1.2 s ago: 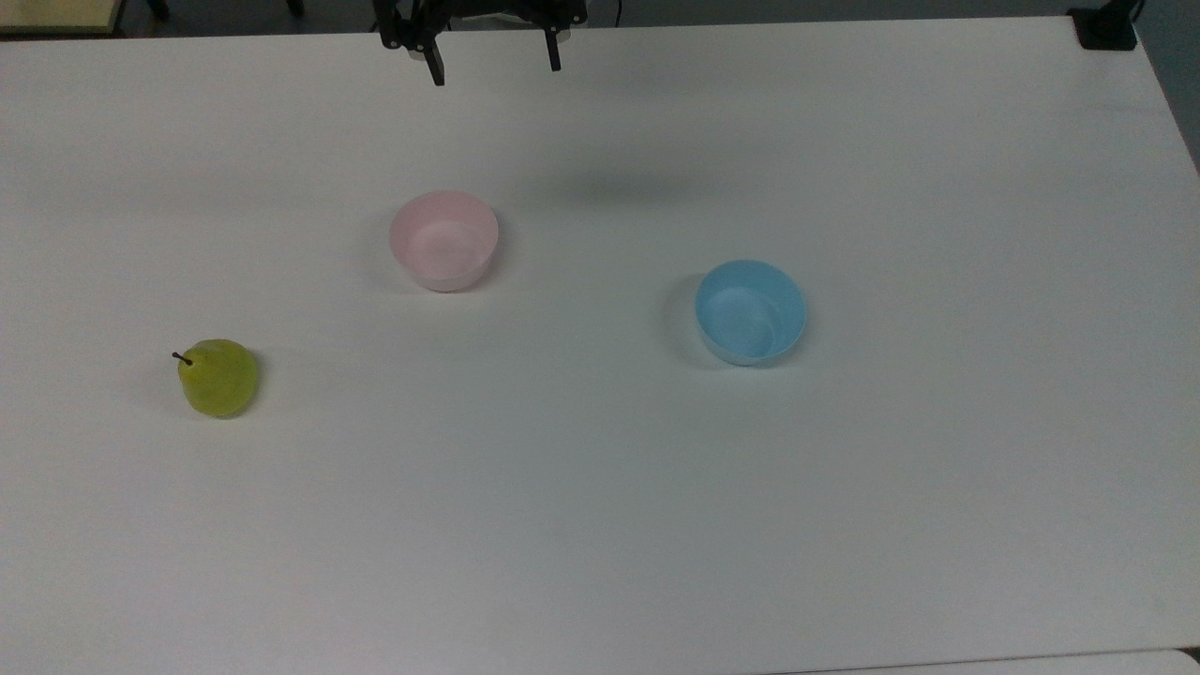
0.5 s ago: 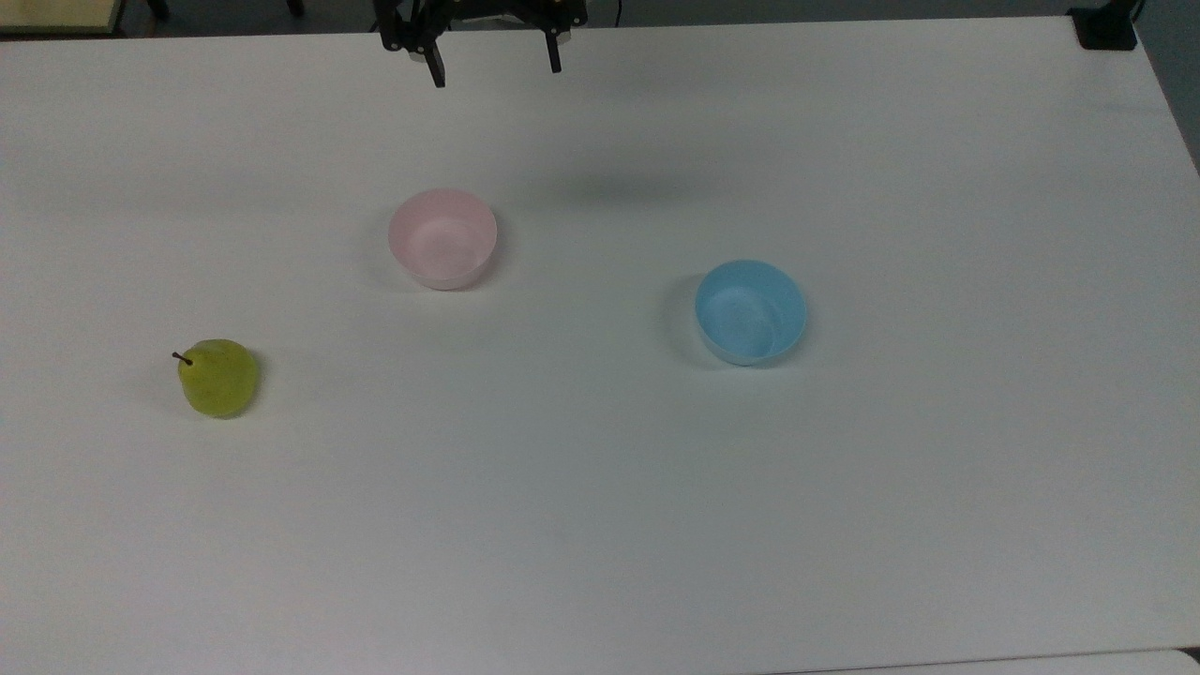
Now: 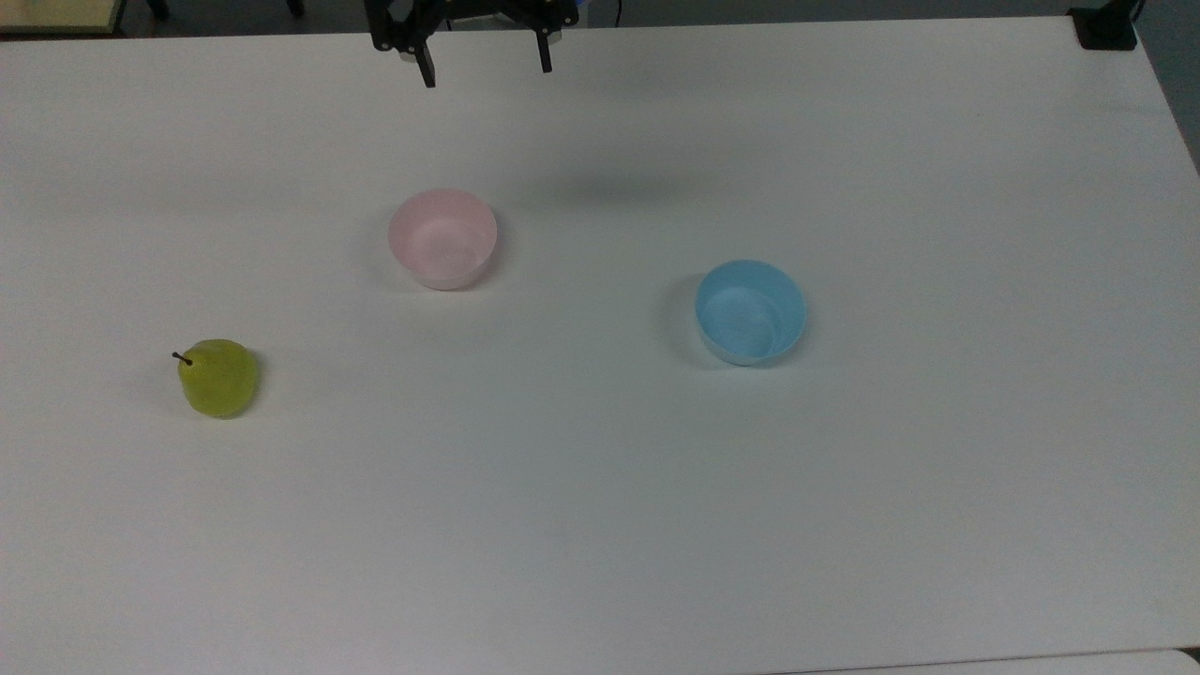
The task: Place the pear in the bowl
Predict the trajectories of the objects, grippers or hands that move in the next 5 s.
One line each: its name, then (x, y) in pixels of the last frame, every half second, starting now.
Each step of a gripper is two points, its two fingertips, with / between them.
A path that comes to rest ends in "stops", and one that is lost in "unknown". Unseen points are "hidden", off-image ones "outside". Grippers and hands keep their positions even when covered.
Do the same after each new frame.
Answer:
green pear: (219, 379) (219, 379) (219, 379) (219, 379) (219, 379) (219, 380) (217, 379) (215, 336) (253, 226) (351, 146) (437, 120)
gripper: (434, 79)/(540, 66) (288, 138)/(395, 126) (177, 220)/(281, 216) (159, 311)/(254, 312) (151, 352)/(243, 355) (170, 377)/(243, 379) (183, 382)/(236, 383) (183, 350)/(237, 351) (199, 237)/(262, 235) (312, 115)/(380, 106) (406, 116)/(466, 106)

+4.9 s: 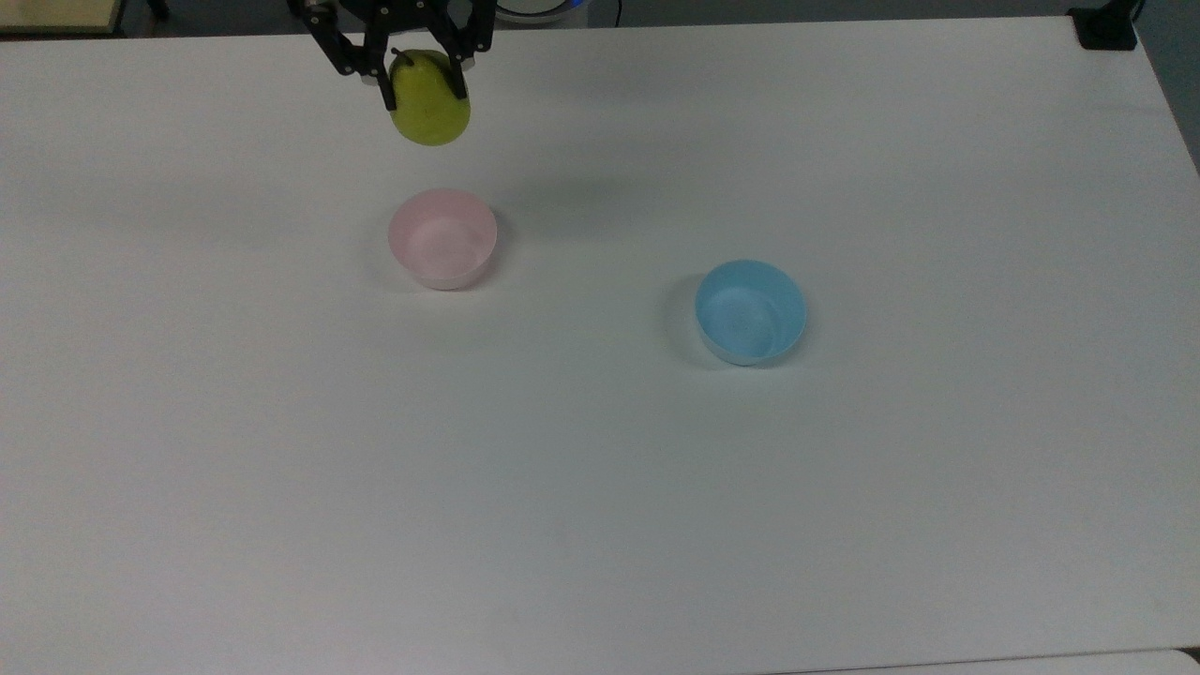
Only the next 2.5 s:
green pear: (428, 97) (460, 180) (447, 239) (439, 241) stops
gripper: (391, 102)/(453, 92) (433, 187)/(486, 177) (422, 247)/(471, 238) (416, 250)/(464, 241) (386, 235)/(467, 220) (353, 149)/(453, 144)

